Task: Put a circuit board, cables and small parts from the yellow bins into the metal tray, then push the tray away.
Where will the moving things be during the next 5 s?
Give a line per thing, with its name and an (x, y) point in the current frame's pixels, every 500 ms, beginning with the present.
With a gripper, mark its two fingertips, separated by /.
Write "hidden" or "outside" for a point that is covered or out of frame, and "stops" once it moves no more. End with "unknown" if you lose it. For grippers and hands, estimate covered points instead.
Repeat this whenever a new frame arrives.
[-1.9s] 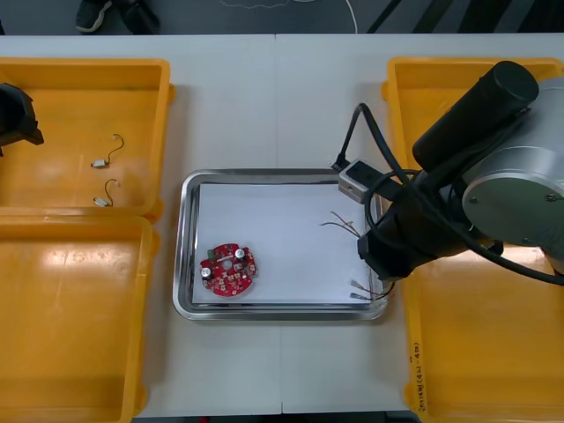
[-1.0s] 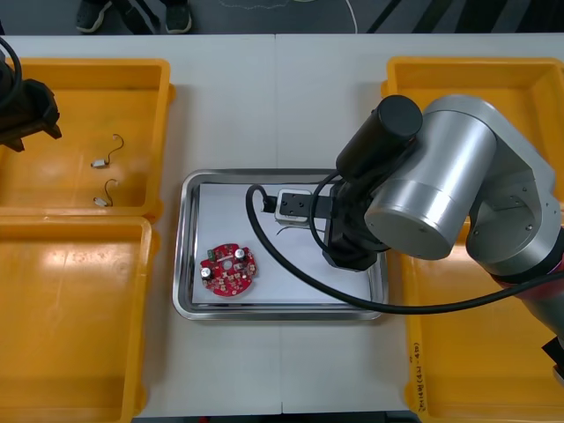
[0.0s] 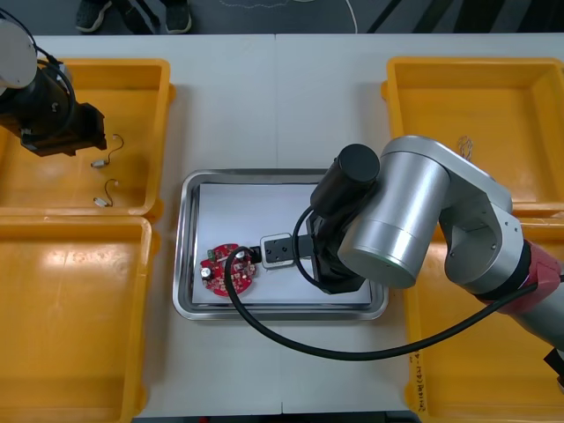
multicolored wire harness: (322, 271) (318, 279) (316, 285) (315, 288) (315, 289) (314, 294) stops
small white part with wire: (107, 154) (107, 154) (107, 154) (106, 157) (105, 162) (99, 148) (92, 134) (102, 133) (142, 137) (192, 157) (221, 189)
robot's left gripper: (108, 146)/(81, 151) (118, 156)/(93, 161) (120, 160)/(95, 166) (114, 159)/(109, 160) (113, 163)/(108, 164) (113, 151)/(108, 151) (102, 133)/(97, 133) (108, 125)/(103, 127) (145, 139)/(139, 141) (203, 156)/(198, 158) (234, 187)/(229, 188)
robot's right gripper: (316, 260)/(316, 259) (313, 267)/(313, 266) (310, 272)/(310, 272) (308, 284)/(303, 255) (307, 274)/(302, 244) (322, 244)/(320, 214) (363, 211)/(372, 183) (394, 160)/(415, 142) (440, 144)/(465, 132) (465, 162)/(492, 153) (473, 161)/(500, 154)

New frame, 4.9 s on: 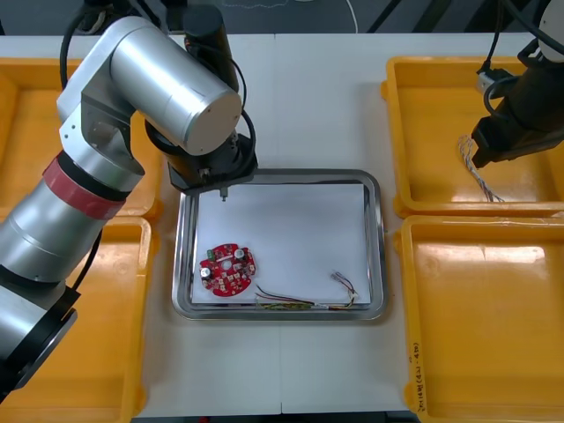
twisted black and white cable: (477, 173) (477, 173) (477, 173) (477, 173) (477, 173) (475, 173) (476, 174) (477, 175) (476, 175) (464, 172) (447, 170)
small white part with wire: (221, 184) (221, 209) (218, 217) hidden hidden (217, 216) stops
robot's left gripper: (231, 184)/(226, 185) (231, 207)/(227, 208) (227, 214)/(222, 215) (227, 218)/(223, 219) (239, 214)/(213, 220) (235, 207)/(206, 213) (227, 172)/(196, 180) (173, 139)/(143, 151) (124, 123)/(95, 139) (101, 150)/(73, 166) (101, 164)/(74, 178)
robot's right gripper: (473, 165)/(501, 159) (479, 161)/(503, 152) (478, 171)/(501, 162) (473, 171)/(497, 162) (463, 176)/(486, 167) (460, 182)/(483, 173) (460, 179)/(478, 174) (468, 176)/(469, 175) (465, 184)/(466, 184) (454, 173)/(455, 173) (439, 156)/(440, 156)

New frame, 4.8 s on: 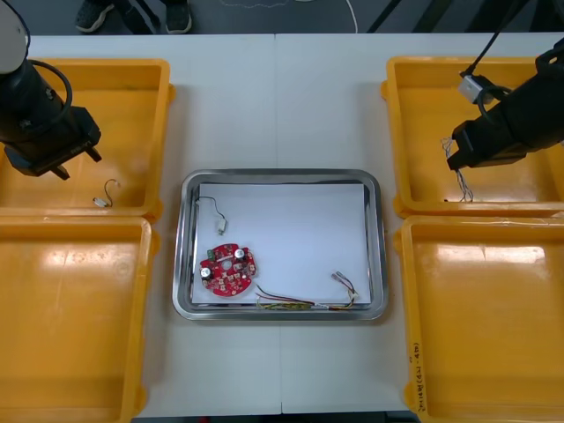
twisted black and white cable: (457, 171) (432, 169) (405, 170) (368, 182) (333, 189) (325, 203) (317, 217) (314, 225) (311, 230) stops
small white part with wire: (106, 196) (106, 196) (106, 196) (106, 196) (106, 196) (106, 196) (106, 196) (105, 194) (105, 192) (92, 160) (77, 130)
robot's left gripper: (101, 159)/(74, 175) (104, 173)/(76, 180) (112, 189)/(84, 193) (114, 189)/(87, 193) (118, 190)/(91, 193) (123, 193)/(97, 196) (123, 198)/(97, 201) (112, 200)/(107, 200) (112, 188)/(107, 189) (95, 146)/(90, 146) (83, 122)/(78, 123)
robot's right gripper: (446, 167)/(446, 167) (423, 152)/(424, 152) (394, 166)/(394, 165) (358, 182)/(358, 182) (326, 194)/(326, 193) (314, 221)/(314, 220) (309, 228)/(309, 228) (304, 233)/(304, 232) (298, 244)/(298, 218) (306, 235)/(307, 208) (336, 205)/(342, 180)

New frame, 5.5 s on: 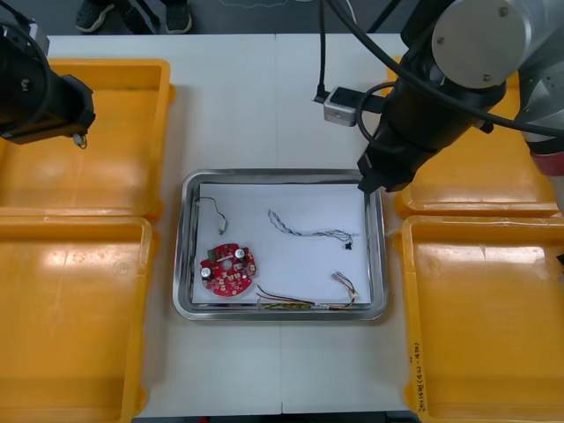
small white part with wire: (80, 137) (124, 140) (170, 159) (215, 178) (244, 196) (247, 210) stops
robot's left gripper: (86, 129)/(80, 130) (130, 135)/(124, 136) (192, 138)/(186, 139) (241, 169)/(235, 169) (253, 192)/(248, 192) (250, 210)/(245, 210) (256, 212)/(237, 213) (260, 202)/(232, 204) (232, 178)/(202, 181) (168, 141)/(136, 147) (111, 123)/(77, 131)
robot's right gripper: (360, 192)/(372, 167) (401, 196)/(421, 177) (458, 213)/(481, 198) (481, 232)/(511, 225) (495, 259)/(527, 257) (497, 268)/(530, 268) (499, 274)/(533, 276) (498, 274)/(532, 276) stops

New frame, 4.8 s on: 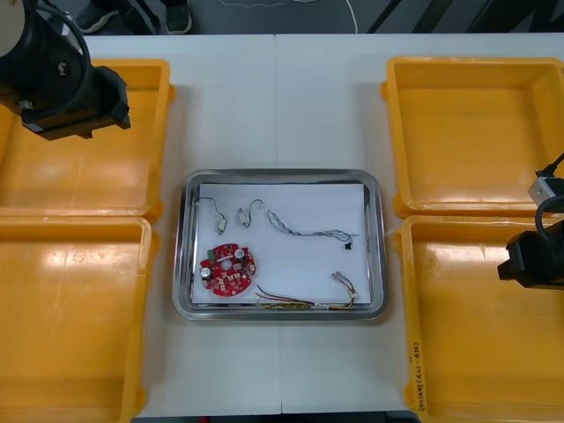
robot's left gripper: (130, 126)/(97, 134) (82, 133)/(48, 136) (46, 168)/(13, 173) (32, 196)/outside (19, 228)/outside (17, 235)/outside (13, 235)/outside stops
robot's right gripper: (496, 276)/(529, 278) (494, 277)/(527, 279) (493, 278)/(526, 279) (485, 278)/(516, 274) (454, 298)/(477, 278) (402, 301)/(412, 270) (362, 301)/(369, 268) (317, 295)/(319, 261) (295, 304)/(293, 271) (284, 323)/(280, 290) (273, 334)/(270, 302)

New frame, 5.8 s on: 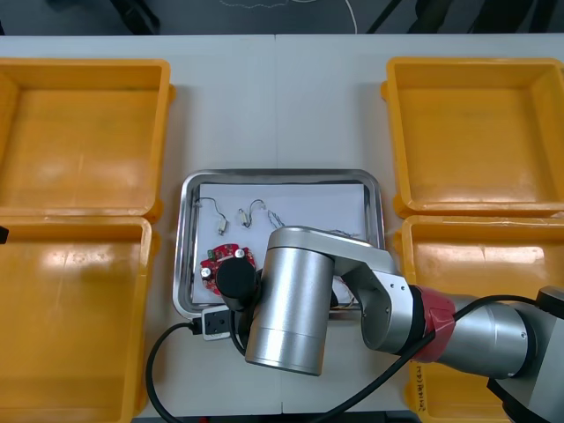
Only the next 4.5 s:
metal tray with white liner: (280, 244) (280, 244) (279, 243) (278, 242) (277, 227) (277, 208) (278, 184) (277, 158) (276, 135) (277, 123)
round red circuit board: (228, 270) (228, 270) (227, 270) (226, 271) (226, 256) (226, 235) (227, 208) (229, 180) (230, 155) (230, 140)
multicolored wire harness: (313, 297) (313, 297) (313, 295) (313, 292) (311, 276) (309, 257) (307, 231) (306, 203) (304, 178) (304, 164)
twisted black and white cable: (311, 230) (311, 230) (309, 229) (306, 227) (304, 214) (304, 202) hidden hidden hidden hidden
small white part with wire: (217, 216) (217, 216) (215, 217) (211, 219) (212, 205) (214, 186) (218, 161) (219, 136) (220, 113) (221, 100)
small white part with wire: (248, 214) (248, 214) (245, 214) (241, 215) (242, 201) (244, 184) (247, 160) (247, 135) (248, 114) (250, 101)
robot's right gripper: (274, 339)/(270, 307) (274, 338)/(271, 307) (275, 326)/(274, 313) (275, 320)/(274, 310) (277, 306)/(277, 295) (274, 281)/(274, 272) (273, 254)/(273, 246) (271, 223)/(271, 215) (270, 199)/(270, 192) (271, 175)/(271, 168)

